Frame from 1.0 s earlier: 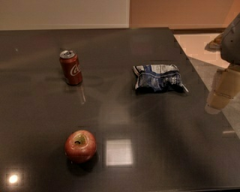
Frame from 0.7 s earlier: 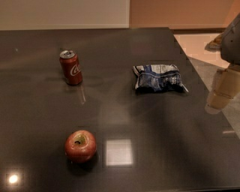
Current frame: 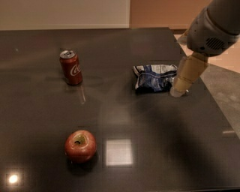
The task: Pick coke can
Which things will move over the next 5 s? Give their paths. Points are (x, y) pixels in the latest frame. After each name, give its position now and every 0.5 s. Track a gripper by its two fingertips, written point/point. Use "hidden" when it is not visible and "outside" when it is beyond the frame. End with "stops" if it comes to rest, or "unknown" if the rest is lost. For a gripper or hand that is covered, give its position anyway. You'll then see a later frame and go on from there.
robot gripper: (175, 94)/(179, 41) (144, 83)/(150, 36) (119, 79)/(128, 35) (96, 78)/(108, 36) (78, 76)/(91, 36) (66, 73)/(81, 36) (66, 73)/(79, 37) (64, 75)/(78, 41) (63, 76)/(76, 44) (64, 73)/(73, 51) (65, 70)/(71, 57)

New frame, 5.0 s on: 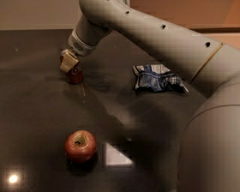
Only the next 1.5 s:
red coke can: (72, 66) (68, 61) (64, 55) (61, 51)
robot gripper: (65, 70)/(71, 57) (61, 64)/(67, 51) (57, 59)/(63, 45) (55, 55)/(61, 41)

